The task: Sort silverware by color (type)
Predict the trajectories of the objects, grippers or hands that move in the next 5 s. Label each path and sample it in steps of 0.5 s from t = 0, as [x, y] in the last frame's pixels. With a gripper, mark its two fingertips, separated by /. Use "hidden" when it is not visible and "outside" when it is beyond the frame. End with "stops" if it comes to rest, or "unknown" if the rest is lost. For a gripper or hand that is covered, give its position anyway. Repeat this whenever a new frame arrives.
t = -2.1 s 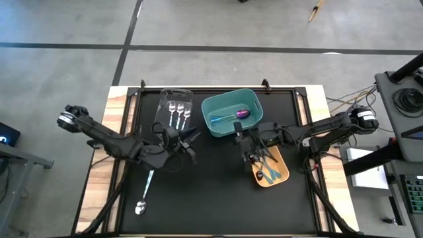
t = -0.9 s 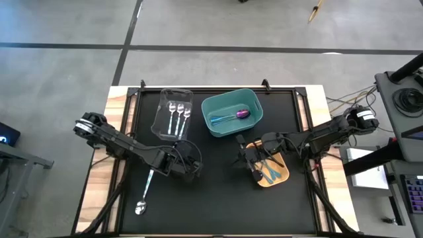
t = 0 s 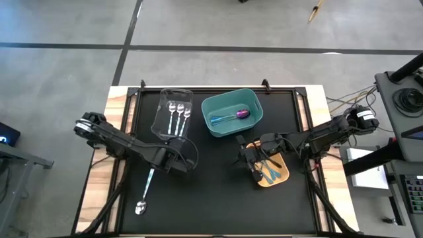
silver spoon with pale handle: [145, 191] [145, 191] [145, 191] [145, 191] [145, 191] [147, 191] [150, 191] [165, 183] [176, 176] [184, 172] [191, 171]
left gripper: [165, 163]/[178, 167] [155, 165]/[169, 171] [148, 171]/[161, 177] [146, 173]/[158, 179] [145, 179]/[155, 184] [148, 182]/[154, 185] [151, 184]/[155, 186] [166, 179]/[169, 181] [176, 173]/[177, 176] [184, 171]/[185, 173] [190, 170]/[191, 173]
right gripper: [228, 157]/[232, 165] [226, 155]/[229, 164] [225, 156]/[229, 165] [225, 156]/[229, 165] [225, 156]/[229, 165] [226, 155]/[230, 165] [228, 154]/[232, 164] [227, 153]/[232, 163] [225, 154]/[231, 163] [222, 155]/[228, 164] [218, 156]/[225, 166]

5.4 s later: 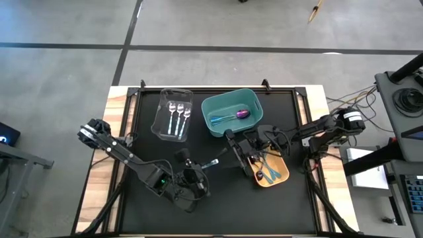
silver spoon with pale handle: [196, 170] [201, 169] [204, 170] [206, 169] [215, 158] [218, 145] [200, 142] [182, 148] [176, 156] stops
left gripper: [194, 169]/[196, 172] [200, 169]/[201, 171] [202, 169]/[204, 172] [202, 168]/[204, 172] [195, 159]/[196, 165] [186, 152]/[186, 160] [181, 153]/[179, 163] [177, 154]/[173, 167] [173, 151]/[168, 166] [172, 149]/[167, 163] [170, 149]/[168, 155]
right gripper: [215, 157]/[222, 168] [216, 157]/[221, 167] [216, 157]/[221, 165] [220, 159]/[221, 162] [226, 154]/[227, 157] [231, 150]/[230, 153] [215, 158]/[213, 161] [197, 170]/[195, 174] [191, 179]/[189, 183] [192, 177]/[190, 183] [195, 170]/[190, 184]

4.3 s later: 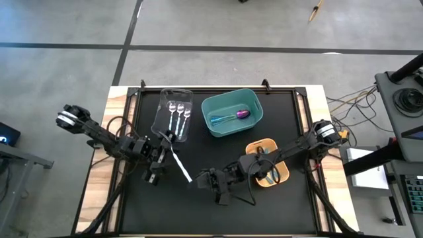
silver spoon with pale handle: [176, 157] [177, 155] [177, 147] [172, 132] [171, 121] [170, 112] [172, 112] [174, 114] stops
left gripper: [172, 149]/[167, 165] [170, 149]/[167, 157] [172, 143]/[171, 146] [172, 130]/[170, 133] [171, 118]/[169, 120] [171, 108]/[168, 110] [174, 108]/[171, 108] [176, 110]/[173, 110] stops
right gripper: [191, 179]/[190, 183] [194, 173]/[190, 184] [191, 170]/[188, 182] [192, 153]/[191, 163] [205, 138]/[205, 148] [220, 128]/[220, 135] [226, 125]/[226, 130] stops

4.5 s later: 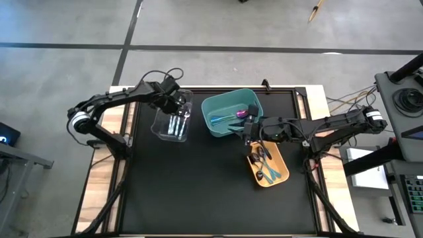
left gripper: [178, 112]/[174, 112] [178, 113]/[174, 112] [177, 113]/[174, 113] [177, 114]/[174, 113] [177, 114]/[174, 113] [180, 115]/[174, 114] [182, 116]/[173, 114] [182, 116]/[174, 116] [179, 124]/[176, 132] [175, 139]/[174, 146] [164, 134]/[164, 139]
right gripper: [228, 124]/[228, 129] [228, 124]/[228, 129] [228, 124]/[228, 129] [228, 124]/[228, 129] [229, 123]/[229, 128] [229, 123]/[229, 128] [229, 123]/[229, 128] [228, 125]/[229, 130] [228, 134]/[229, 139] [237, 137]/[237, 141] [254, 131]/[255, 135]

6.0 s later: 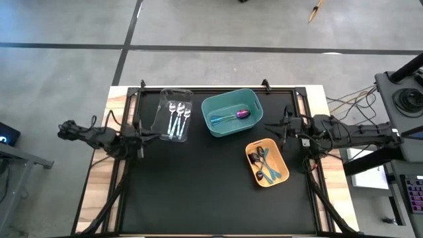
left gripper: [161, 134]/[160, 136] [164, 135]/[163, 138] [166, 137]/[165, 139] stops
right gripper: [264, 124]/[264, 128] [270, 126]/[270, 130] [270, 130]/[270, 133] [268, 132]/[268, 135] stops

